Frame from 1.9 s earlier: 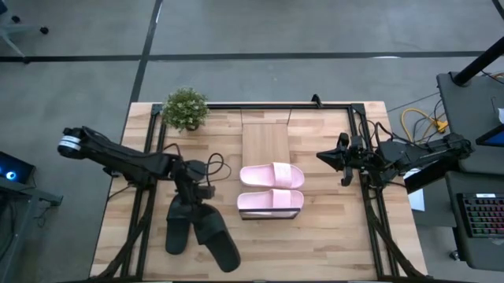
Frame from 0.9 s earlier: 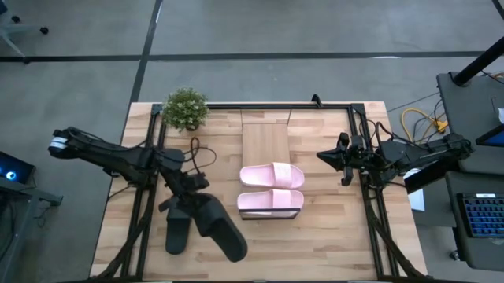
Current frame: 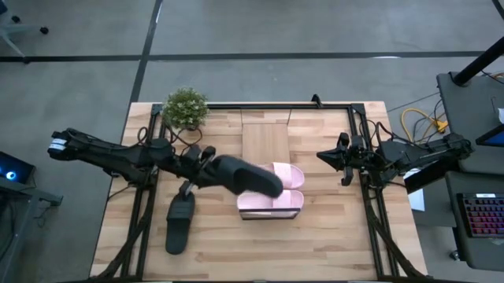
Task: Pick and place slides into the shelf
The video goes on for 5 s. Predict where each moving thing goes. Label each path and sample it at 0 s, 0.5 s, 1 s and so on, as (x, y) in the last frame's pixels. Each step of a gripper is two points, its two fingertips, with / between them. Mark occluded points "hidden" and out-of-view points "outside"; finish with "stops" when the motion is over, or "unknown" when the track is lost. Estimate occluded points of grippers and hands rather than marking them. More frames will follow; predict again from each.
black slide sandal: (247, 176) (248, 158) (246, 145) (244, 136) (246, 122) (258, 109) (265, 104) (261, 112) (257, 119) (254, 119) (255, 123)
robot's left gripper: (225, 182)/(225, 182) (230, 165)/(230, 165) (230, 157)/(230, 157) (230, 149)/(230, 149) (231, 134)/(231, 134) (240, 114)/(240, 114) (255, 107)/(255, 107) (250, 114)/(250, 114) (249, 122)/(249, 122) stops

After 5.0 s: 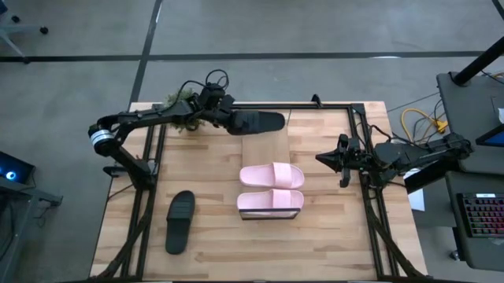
black slide sandal: (255, 123) (258, 121) (259, 123) (260, 125) (261, 127) stops
robot's left gripper: (248, 124)/(248, 124) (250, 123)/(250, 123) (249, 127)/(249, 127) (248, 127)/(248, 127) (252, 128)/(252, 128) (254, 129)/(254, 129) (254, 132)/(254, 132) (254, 132)/(254, 132) (254, 131)/(255, 130) stops

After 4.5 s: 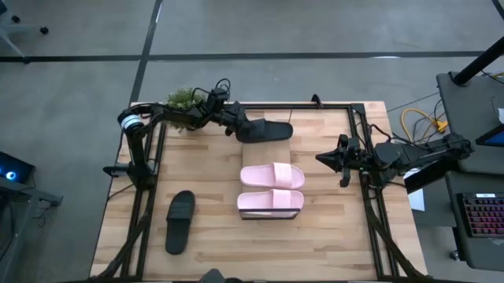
robot's left gripper: (254, 131)/(257, 128) (254, 132)/(256, 128) (254, 129)/(256, 125) (252, 129)/(255, 127) (251, 130)/(254, 128) (246, 128)/(250, 127) (238, 117)/(239, 119) (214, 135)/(213, 140) (192, 163)/(192, 168) (184, 174)/(183, 181) (180, 187)/(178, 193)

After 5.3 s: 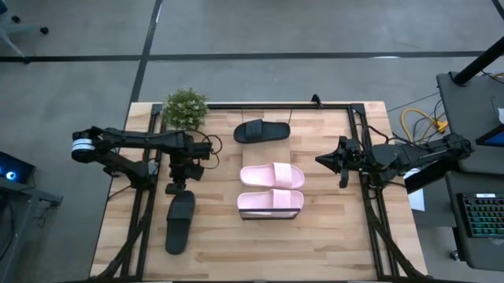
black slide sandal: (180, 222) (180, 222) (180, 222) (180, 222) (179, 224) (179, 225) (178, 226) (177, 225) (180, 222) (190, 212) (198, 195)
robot's left gripper: (183, 189)/(181, 196) (183, 196)/(182, 203) (184, 203)/(182, 209) (184, 205)/(183, 211) (183, 209)/(182, 214) (182, 213)/(182, 213) (179, 214)/(179, 214) (178, 213)/(178, 213) (179, 211)/(179, 211) (188, 203)/(188, 203) (191, 190)/(191, 190)

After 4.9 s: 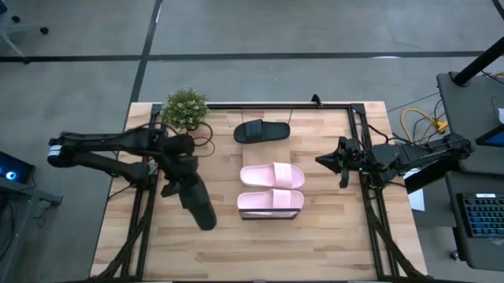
black slide sandal: (196, 200) (207, 173) (218, 145) (234, 135) (257, 135) (263, 139) (267, 143) (265, 146) (262, 149) stops
robot's left gripper: (190, 193)/(190, 193) (196, 173)/(196, 173) (204, 146)/(204, 146) (221, 134)/(221, 134) (244, 135)/(244, 135) (261, 134)/(261, 134) (260, 139)/(260, 139) (258, 140)/(258, 140) (255, 146)/(255, 146) (253, 149)/(253, 149) (249, 148)/(249, 148)

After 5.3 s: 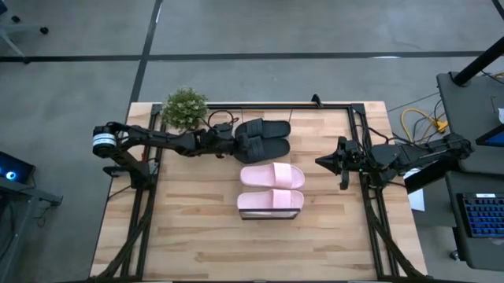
robot's left gripper: (251, 145)/(251, 145) (256, 150)/(256, 150) (257, 149)/(258, 149) (253, 153)/(257, 151) (250, 151)/(255, 150) (249, 143)/(252, 146) (235, 133)/(235, 133) (200, 132)/(200, 132) (194, 132)/(194, 132) (192, 138)/(192, 138) (182, 144)/(182, 144)
robot's right gripper: (315, 160)/(315, 160) (315, 160)/(315, 160) (315, 159)/(315, 159) (315, 159)/(315, 159) (315, 159)/(315, 159) (315, 159)/(315, 159) (317, 154)/(317, 154) (332, 147)/(332, 147) (329, 161)/(329, 161) (336, 141)/(336, 141) (338, 150)/(338, 150)

